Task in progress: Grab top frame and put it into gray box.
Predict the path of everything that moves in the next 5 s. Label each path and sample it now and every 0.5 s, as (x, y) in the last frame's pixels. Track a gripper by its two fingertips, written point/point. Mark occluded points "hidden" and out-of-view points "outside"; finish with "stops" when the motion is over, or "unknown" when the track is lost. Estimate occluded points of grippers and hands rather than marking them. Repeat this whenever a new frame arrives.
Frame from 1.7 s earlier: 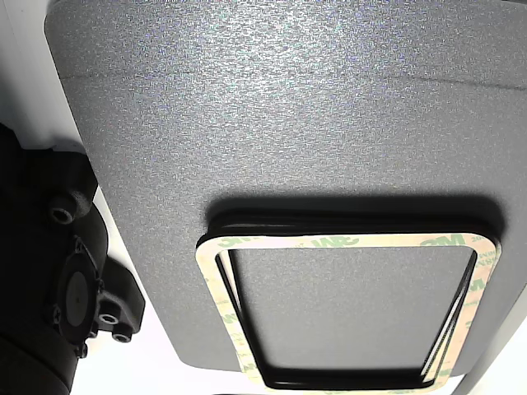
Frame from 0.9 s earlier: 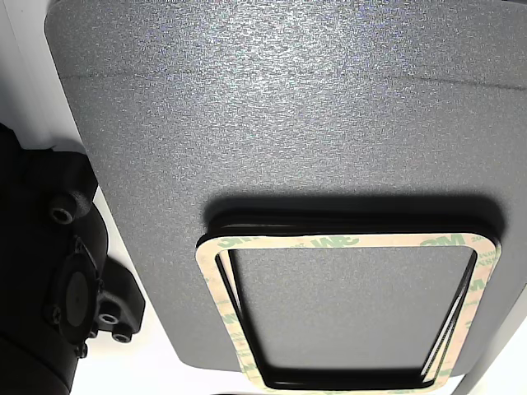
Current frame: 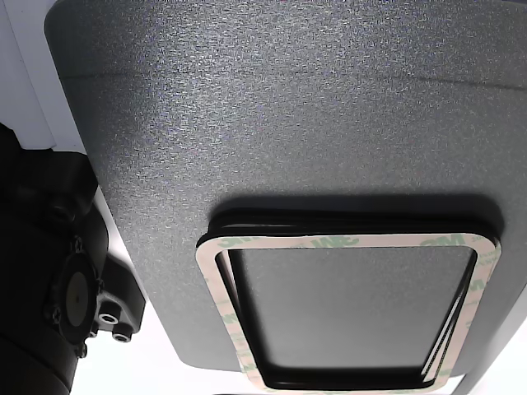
black gripper: outside outside outside outside outside (455, 332)/(520, 328) (449, 318)/(504, 315) (443, 305)/(489, 302) (448, 302)/(491, 299) (453, 298)/(493, 296) (458, 296)/(494, 294)

